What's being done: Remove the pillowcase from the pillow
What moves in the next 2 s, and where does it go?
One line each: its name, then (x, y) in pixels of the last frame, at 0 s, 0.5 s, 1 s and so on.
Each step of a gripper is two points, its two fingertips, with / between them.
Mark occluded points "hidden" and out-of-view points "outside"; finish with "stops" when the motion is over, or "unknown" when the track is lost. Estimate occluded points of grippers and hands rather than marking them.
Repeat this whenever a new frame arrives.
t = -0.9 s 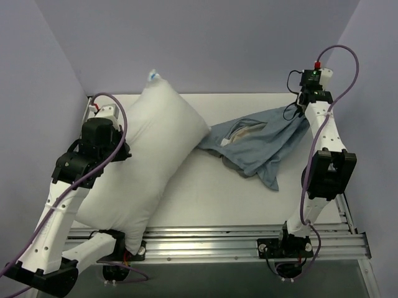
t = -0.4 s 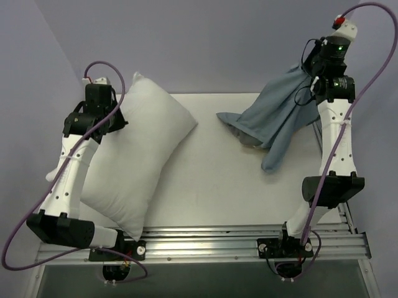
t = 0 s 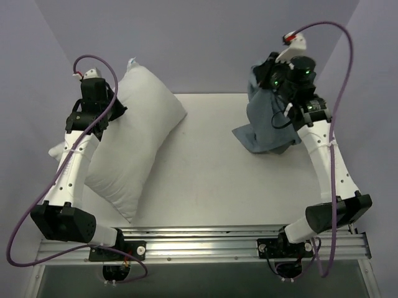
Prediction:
white pillow: (123, 139) (141, 156) (148, 163) stops
blue-grey pillowcase: (274, 114) (254, 147) (246, 160) stops
robot's left gripper: (122, 107)/(122, 107) (126, 140)/(132, 136) (103, 141)/(124, 131) (53, 141)/(83, 130) outside/(31, 159)
robot's right gripper: (255, 70)/(255, 70) (211, 171)/(211, 171) (206, 145)/(227, 142) (303, 97)/(331, 110) (377, 123)/outside

